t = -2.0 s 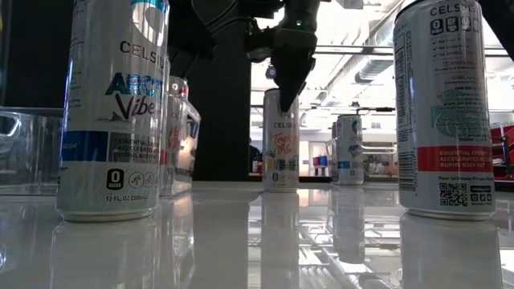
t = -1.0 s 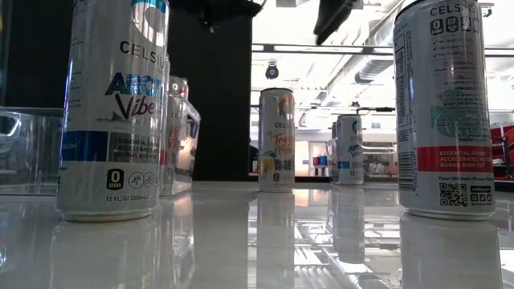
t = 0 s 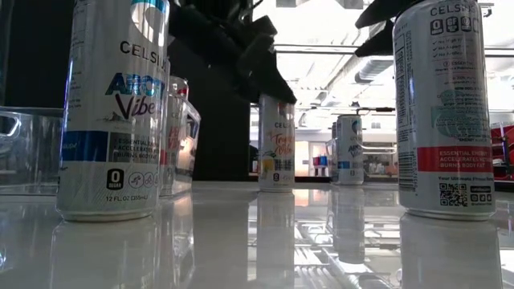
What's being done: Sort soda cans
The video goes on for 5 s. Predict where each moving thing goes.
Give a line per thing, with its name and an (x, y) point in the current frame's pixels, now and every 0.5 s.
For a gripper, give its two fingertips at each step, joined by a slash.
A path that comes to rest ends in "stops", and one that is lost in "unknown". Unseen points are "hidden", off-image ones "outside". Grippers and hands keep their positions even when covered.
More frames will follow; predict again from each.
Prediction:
white Celsius Tropical Vibe can: (276, 140) (271, 116) (264, 86) hidden hidden hidden hidden hidden hidden hidden hidden
left gripper: (296, 102)/(281, 104) (291, 79)/(278, 83) (283, 56)/(271, 59) (201, 41)/(192, 46) (148, 40)/(140, 46) (142, 62)/(133, 65) (145, 76)/(134, 79) (138, 60)/(126, 63) (128, 36)/(116, 40) outside outside
right gripper: (356, 25)/(354, 54) (358, 21)/(357, 51) (360, 18)/(358, 49) (358, 18)/(357, 49) (357, 18)/(356, 49) (356, 17)/(356, 48) (356, 17)/(356, 47) (354, 22)/(357, 40) (352, 31)/(358, 29) outside outside

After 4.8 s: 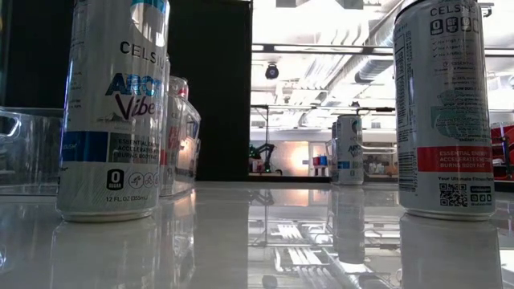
white Celsius can with red band and green logo: (443, 106) (443, 106) (448, 105) (459, 104) (466, 104) (450, 96) (345, 51) (178, 10) (106, 39) (107, 55) (108, 71)
right gripper: outside outside (450, 0)/(422, 20) (430, 1)/(412, 31) (432, 4)/(403, 31) (440, 16)/(424, 28) (377, 2)/(371, 10) outside (132, 31)/(128, 39) (129, 46)/(125, 53) (127, 60)/(123, 67)

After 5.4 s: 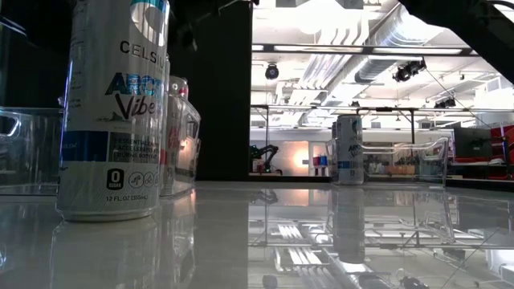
white Celsius can with red band and green logo: (108, 84) (107, 94) (107, 103) (106, 108) hidden hidden hidden hidden hidden hidden hidden
left gripper: (104, 68)/(92, 72) (106, 73)/(94, 77) (107, 78)/(95, 82) (108, 84)/(96, 88) (108, 88)/(96, 92) (112, 95)/(100, 99) (116, 100)/(104, 104) (116, 100)/(104, 104) (116, 96)/(104, 100) (116, 92)/(104, 96) (116, 89)/(104, 93)
right gripper: (124, 72)/(120, 79) (126, 60)/(120, 67) (128, 48)/(120, 55) (128, 40)/(120, 48) outside outside outside outside outside outside outside

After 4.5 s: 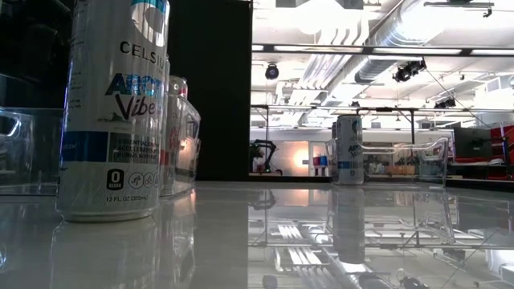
left gripper: (116, 92)/(104, 96) (116, 89)/(104, 93) (116, 86)/(104, 90) (116, 82)/(104, 86) (113, 68)/(101, 72) (108, 48)/(96, 52) outside outside outside outside outside

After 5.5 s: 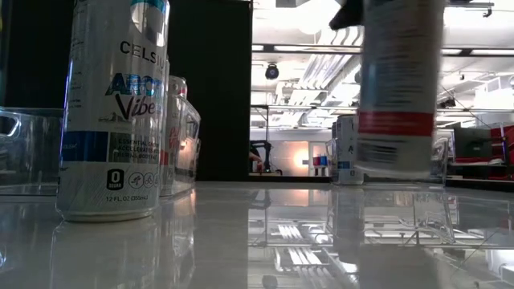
white Celsius can with red band: (399, 80) (323, 104) (295, 112) (292, 112) (292, 112) (292, 112) (292, 112) (292, 112) (292, 112) (277, 104) (198, 62)
left gripper: outside outside outside outside outside outside outside (278, 12)/(269, 39) (321, 14)/(294, 47) (319, 27)/(299, 50) outside
right gripper: (341, 0)/(330, 27) (265, 24)/(264, 54) (234, 23)/(238, 61) outside outside outside outside outside outside outside outside

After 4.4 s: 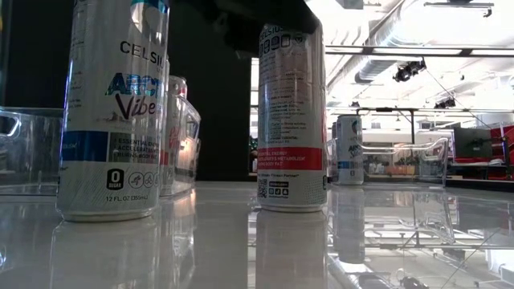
white Celsius can with red band: (292, 112) (214, 70) (135, 28) (88, 19) (86, 58) (84, 98) (90, 119) stops
left gripper: (319, 27)/(299, 50) outside outside outside outside (108, 44)/(100, 56) (112, 52)/(104, 64) outside outside outside outside

